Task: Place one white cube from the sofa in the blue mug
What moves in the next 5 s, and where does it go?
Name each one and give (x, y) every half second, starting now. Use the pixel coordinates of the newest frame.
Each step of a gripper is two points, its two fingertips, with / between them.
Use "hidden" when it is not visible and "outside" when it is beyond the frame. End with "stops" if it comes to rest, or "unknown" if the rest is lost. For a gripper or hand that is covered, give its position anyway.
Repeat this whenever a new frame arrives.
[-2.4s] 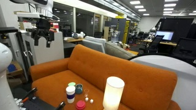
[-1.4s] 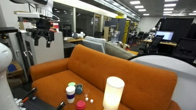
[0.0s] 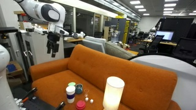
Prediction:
gripper: (53, 57)/(49, 54) (54, 58)/(51, 55) (66, 71)/(66, 67) (68, 73)/(68, 68) (69, 74)/(69, 70) (78, 83)/(79, 78) (80, 85)/(82, 80) (80, 86)/(83, 81) (83, 91)/(88, 86) stops

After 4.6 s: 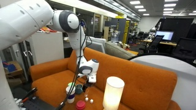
white cube: (92, 101) (92, 101) (92, 101) (92, 101) (92, 101) (92, 101) (92, 101) (92, 98) (92, 93) (91, 87) (89, 83)
gripper: (84, 92)/(89, 87) (84, 92)/(89, 87) (85, 96)/(91, 93) (88, 99)/(94, 97) (88, 101)/(95, 99) (90, 100)/(94, 99) (91, 101)/(93, 100) (91, 98)/(93, 97) (93, 91)/(95, 90) (91, 84)/(93, 83) (88, 83)/(89, 81)

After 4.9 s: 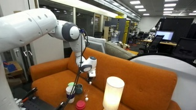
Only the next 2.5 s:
white cube: (90, 83) (87, 82) (83, 83) (80, 85) (79, 90) hidden
gripper: (89, 83)/(90, 82) (85, 82)/(86, 81) (81, 84)/(82, 82) (79, 85)/(79, 83) (80, 85)/(81, 82) (81, 85)/(83, 81)

